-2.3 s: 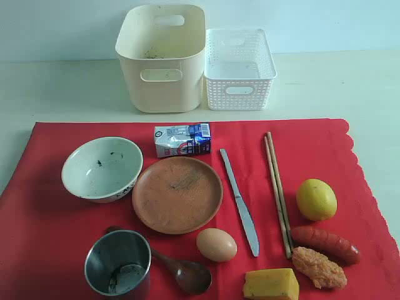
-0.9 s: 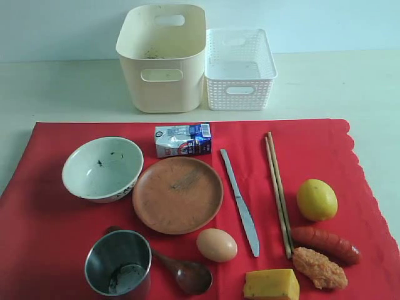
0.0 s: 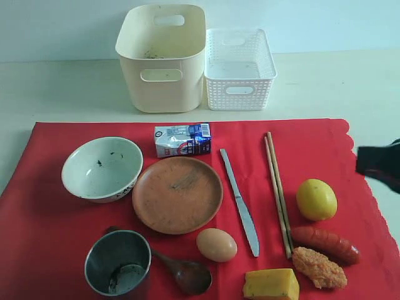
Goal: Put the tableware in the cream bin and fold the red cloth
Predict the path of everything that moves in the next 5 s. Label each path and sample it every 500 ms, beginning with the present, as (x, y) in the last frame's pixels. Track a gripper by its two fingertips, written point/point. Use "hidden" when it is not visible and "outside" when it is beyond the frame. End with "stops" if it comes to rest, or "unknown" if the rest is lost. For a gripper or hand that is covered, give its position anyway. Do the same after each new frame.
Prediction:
yellow lemon: (316, 200) (316, 200) (316, 200) (316, 200) (320, 200) (323, 196) (329, 160) (333, 127) (301, 88) (271, 65) (258, 69)
robot's right gripper: (357, 169)/(357, 169) (322, 185)/(347, 189) (293, 187)/(338, 188) (291, 199)/(335, 202) (293, 199)/(333, 202) (296, 203)/(329, 206) (301, 158)/(335, 161) (312, 125)/(347, 132) (279, 77)/(309, 84) (237, 50)/(263, 56) (227, 60)/(251, 64)

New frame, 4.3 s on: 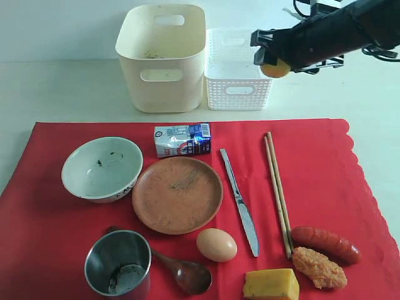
yellow lemon: (276, 64) (263, 67) (251, 71) (241, 76) (242, 85) (234, 82) stops
fried chicken piece: (319, 268) (319, 268) (319, 268) (319, 268) (319, 268) (319, 268) (319, 268) (319, 268) (320, 270) (323, 275) (325, 279)
robot's right gripper: (253, 59)/(281, 66) (226, 51)/(250, 57) (227, 60)/(251, 64) (224, 58)/(256, 63) (229, 46)/(263, 45) (274, 42)/(283, 40) (309, 82)/(309, 82) (307, 204)/(307, 204) (314, 212)/(337, 201) (307, 239)/(336, 225) (313, 250)/(331, 238)

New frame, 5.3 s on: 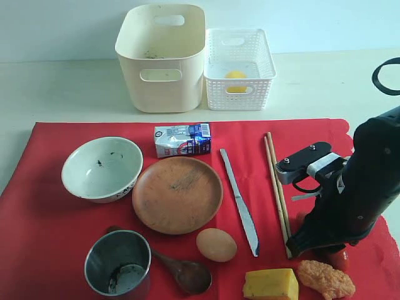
red sausage: (323, 241) (321, 236) (271, 101) (249, 69) (240, 62) (234, 61) (228, 60) stops
robot's right gripper: (313, 249)/(331, 238) (311, 244)/(329, 233) (258, 109)/(278, 102) (234, 73)/(252, 68) (229, 50)/(245, 47) (226, 57)/(241, 54) (222, 58)/(245, 53) (222, 55)/(253, 49) (249, 35)/(283, 24) (300, 61)/(300, 61) (294, 157)/(294, 157)

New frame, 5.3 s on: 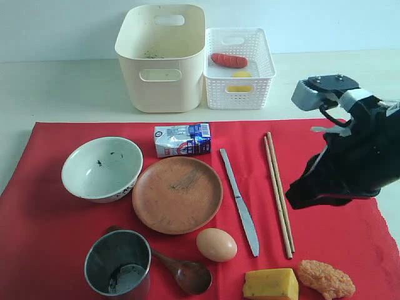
yellow cheese wedge: (271, 286) (271, 286) (271, 286) (271, 285) (270, 282) (269, 279) (271, 185) (267, 86) (247, 45) (232, 53) (231, 56)
robot's right gripper: (290, 202)/(291, 201) (265, 270)/(278, 250) outside/(286, 255) outside/(286, 264) outside/(285, 270) (265, 297)/(280, 269) (267, 232)/(283, 205) (265, 91)/(287, 73) (236, 47)/(256, 37) (222, 54)/(240, 49) (221, 54)/(240, 48)

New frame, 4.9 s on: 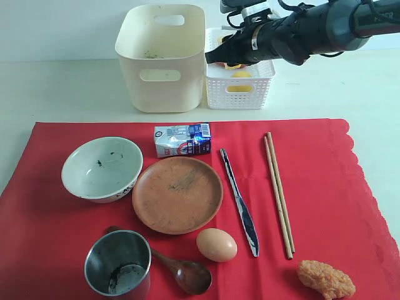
yellow cheese wedge: (231, 53) (233, 68) (235, 83) (236, 89) stops
fried chicken piece: (326, 279) (326, 279) (326, 279) (326, 279) (326, 279) (326, 279) hidden hidden hidden (306, 243) (277, 177)
robot's right gripper: (221, 53)/(240, 48) (225, 57)/(254, 48) (295, 40)/(313, 36) (334, 83)/(334, 83) (317, 205)/(317, 205) (308, 271)/(327, 262) (298, 282)/(343, 265) (297, 287)/(335, 272) (298, 282)/(323, 273) (300, 266)/(326, 260) (254, 192)/(277, 189)

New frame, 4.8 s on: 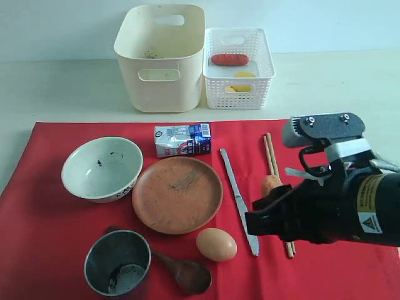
fried chicken piece: (280, 204) (273, 137) (267, 70) hidden (236, 61) (226, 69) (228, 70) stops
robot's right gripper: (256, 214)/(280, 209) (263, 153)/(284, 153) (248, 75)/(268, 75) (225, 50)/(242, 49) (227, 63)/(244, 61) (220, 58)/(251, 57) (250, 29)/(280, 29) (291, 56)/(291, 56) (276, 134)/(277, 134) (265, 178)/(288, 175) (264, 180)/(282, 178)

